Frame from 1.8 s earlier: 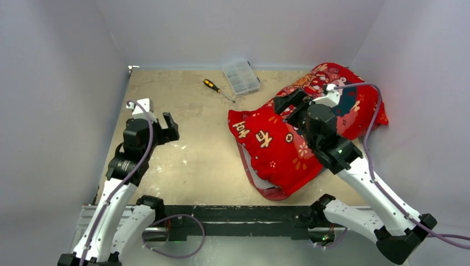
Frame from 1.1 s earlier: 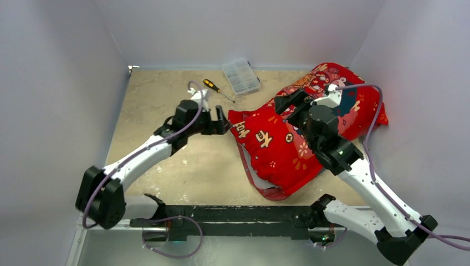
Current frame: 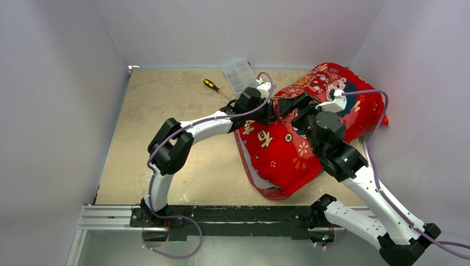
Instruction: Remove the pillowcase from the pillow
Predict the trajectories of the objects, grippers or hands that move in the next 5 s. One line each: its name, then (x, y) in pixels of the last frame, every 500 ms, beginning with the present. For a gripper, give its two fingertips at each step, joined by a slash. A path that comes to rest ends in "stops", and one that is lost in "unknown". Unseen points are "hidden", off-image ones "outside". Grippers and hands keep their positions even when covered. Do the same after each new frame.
red patterned pillowcase: (304, 131) (289, 121) (231, 114) (190, 117) (186, 133) (179, 138) (180, 138) (189, 137) (213, 134) (228, 134) (229, 135)
white pillow: (305, 129) hidden hidden (192, 104) hidden hidden hidden hidden hidden hidden hidden
robot's left gripper: (278, 118)/(279, 119) (272, 87)/(273, 88) (229, 58)/(230, 59) (174, 57)/(176, 57) (158, 118)/(177, 113) (155, 141)/(178, 131) (162, 152)/(184, 142) (165, 153)/(186, 143) (197, 133)/(217, 128) (181, 137)/(200, 128) (166, 157)/(185, 145)
robot's right gripper: (280, 99)/(297, 108) (294, 95)/(310, 104) (305, 92)/(320, 98) (259, 105)/(276, 104) (237, 125)/(251, 118) (227, 135)/(237, 127) (210, 135)/(218, 128) (203, 129)/(203, 129) (242, 118)/(242, 118) (237, 126)/(255, 124) (233, 102)/(254, 100)

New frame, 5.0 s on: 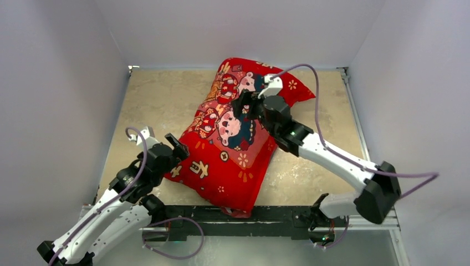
red patterned pillowcase: (229, 135) (236, 134) (272, 131) (277, 139) (278, 143) (278, 143) (278, 143) (278, 142) (279, 141) (280, 141) (276, 140)
robot's left gripper: (167, 158)/(186, 146) (180, 161)/(198, 150) (206, 131)/(225, 123) (196, 124)/(215, 116) (163, 140)/(184, 129) (150, 149)/(172, 137) (148, 150)/(171, 139) (166, 153)/(187, 144) (187, 152)/(203, 141) (197, 151)/(205, 138) (208, 143)/(214, 133)
robot's right gripper: (232, 101)/(253, 100) (237, 110)/(237, 110) (273, 102)/(274, 102) (262, 102)/(280, 109) (228, 97)/(251, 96) (200, 146)/(220, 136) (209, 143)/(226, 138) (222, 136)/(228, 134) (232, 130)/(232, 130) stops

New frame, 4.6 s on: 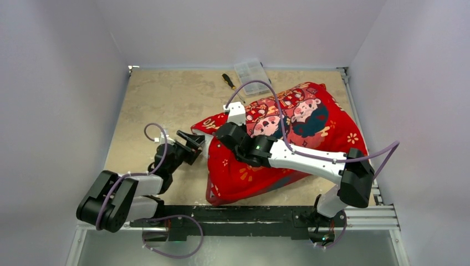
red patterned pillowcase: (280, 141) (274, 140) (269, 138) (258, 138) (248, 139) (239, 139) (240, 135) (242, 123) (212, 112) (213, 118) (215, 116)
white pillow: (277, 140) (268, 137) (260, 134) (250, 134) (241, 134) (234, 134) (233, 131) (231, 120) (208, 108) (211, 110) (214, 107)
robot's left gripper: (201, 149)/(207, 136) (211, 140)/(214, 136) (197, 135)/(197, 134) (186, 125)/(187, 124) (175, 119)/(176, 119) (173, 127)/(174, 127) (175, 132)/(176, 131) (175, 128)/(176, 128) (187, 138)/(188, 138) (207, 149)/(209, 148) (203, 140)/(219, 139)
robot's right gripper: (232, 132)/(232, 132) (232, 131)/(232, 131) (258, 108)/(258, 108) (247, 102)/(269, 103) (245, 110)/(265, 107) (248, 117)/(267, 122) (258, 119)/(259, 119) (257, 80)/(257, 80) (212, 65)/(213, 65) (209, 80)/(228, 75) (231, 126)/(249, 121)

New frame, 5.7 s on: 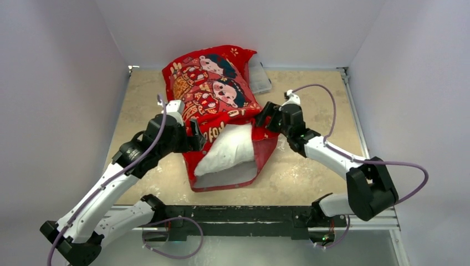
white pillow: (217, 112) (220, 114) (220, 115) (220, 115) (220, 115) (219, 115) (218, 114) (219, 123) (216, 123) stops
robot's left gripper: (186, 140)/(205, 140) (199, 144)/(217, 145) (212, 129)/(230, 132) (232, 127)/(238, 130) (231, 110)/(232, 110) (231, 110)/(232, 110) (212, 103)/(213, 103) (192, 106)/(197, 105) (209, 99)/(228, 104) (242, 102)/(256, 112) (258, 113)/(259, 113)
robot's right gripper: (255, 117)/(270, 121) (266, 103)/(282, 105) (260, 117)/(275, 115) (259, 123)/(273, 120) (234, 144)/(248, 138) (226, 150)/(240, 149) (235, 137)/(236, 137) (242, 138)/(242, 138) (237, 139)/(237, 139) (236, 141)/(237, 141) (235, 143)/(236, 143)

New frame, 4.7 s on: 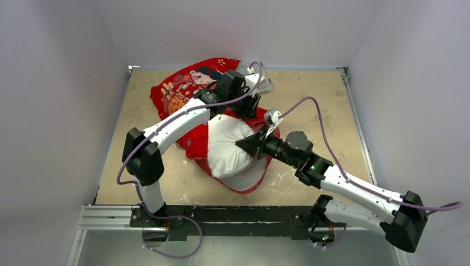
red patterned pillowcase: (211, 116) (210, 115) (207, 110) (185, 126) (175, 135) (172, 131) (172, 129) (172, 128) (184, 122) (187, 115) (181, 111)
white pillow: (213, 123) (212, 125) (212, 125) (204, 134) (202, 139) (201, 130) (203, 126) (212, 125) (228, 122) (229, 122) (214, 126)
robot's left gripper: (251, 111)/(256, 116) (266, 111)/(267, 112) (265, 103)/(266, 104) (234, 109)/(235, 109) (206, 85)/(227, 83) (197, 119)/(217, 119) (201, 143)/(219, 141) (206, 143)/(207, 143) (186, 138)/(187, 137) (169, 127)/(171, 126) (158, 135)/(172, 131)
robot's right gripper: (236, 142)/(236, 142) (232, 146)/(232, 146) (229, 151)/(229, 151) (241, 141)/(241, 141) (239, 134)/(239, 134) (241, 120)/(241, 120) (245, 115)/(245, 115) (250, 116)/(250, 116) (279, 104)/(279, 104) (274, 111)/(274, 111) (246, 123)/(247, 122)

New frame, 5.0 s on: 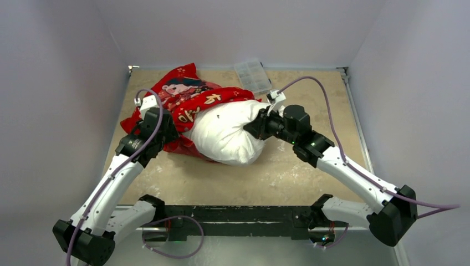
red patterned pillowcase: (181, 111) (184, 117) (184, 117) (180, 117) (179, 117) (178, 118) (181, 127) (183, 134) (184, 134) (184, 128) (181, 126)
white pillow: (214, 126) (222, 142) (222, 142) (220, 144) (220, 146) (223, 147) (235, 143) (241, 137) (236, 142) (234, 138) (234, 136)
robot's left gripper: (157, 135)/(172, 130) (161, 121)/(179, 117) (166, 123)/(184, 120) (186, 115)/(203, 115) (224, 94)/(242, 99) (237, 107)/(239, 108) (204, 85)/(205, 86) (168, 82)/(170, 82) (180, 90)/(202, 90) (171, 128)/(193, 126) (182, 152)/(193, 149)
robot's right gripper: (244, 126)/(246, 125) (235, 128)/(250, 117) (235, 121)/(255, 117) (238, 134)/(239, 134) (237, 134)/(237, 133) (240, 132)/(240, 131) (263, 121)/(263, 121) (270, 121)/(270, 121) (258, 121)/(258, 121) (252, 115)/(253, 115) (253, 112)/(253, 112)

